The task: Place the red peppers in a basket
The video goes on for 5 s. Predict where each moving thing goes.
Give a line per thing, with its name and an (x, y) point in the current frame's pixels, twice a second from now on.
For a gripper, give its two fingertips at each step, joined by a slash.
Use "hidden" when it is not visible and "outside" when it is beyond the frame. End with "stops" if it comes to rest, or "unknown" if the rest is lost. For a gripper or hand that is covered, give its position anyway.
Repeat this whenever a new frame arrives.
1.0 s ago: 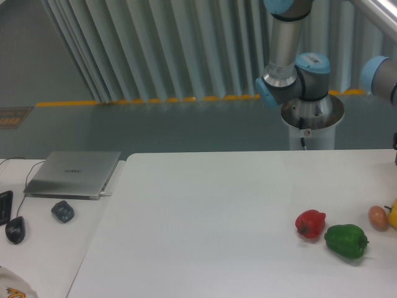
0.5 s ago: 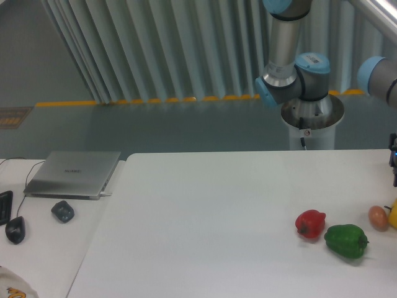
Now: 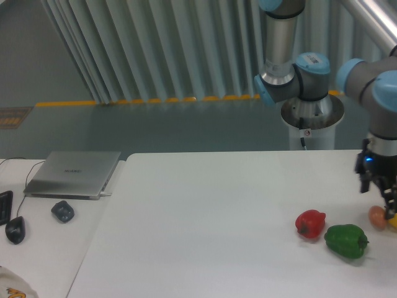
red bell pepper: (310, 223) (310, 223) (310, 223) (310, 223) (310, 223) (310, 223) (313, 224) (318, 221) (343, 213) (382, 204) hidden
gripper: (388, 216)/(364, 191) (357, 221)/(329, 200) (326, 235)/(297, 215) (320, 241)/(293, 221) (315, 245)/(288, 224) (313, 243)/(289, 224) (303, 236)/(298, 232) (301, 234)/(301, 234) (317, 225)/(317, 225) (391, 211)/(391, 211) outside

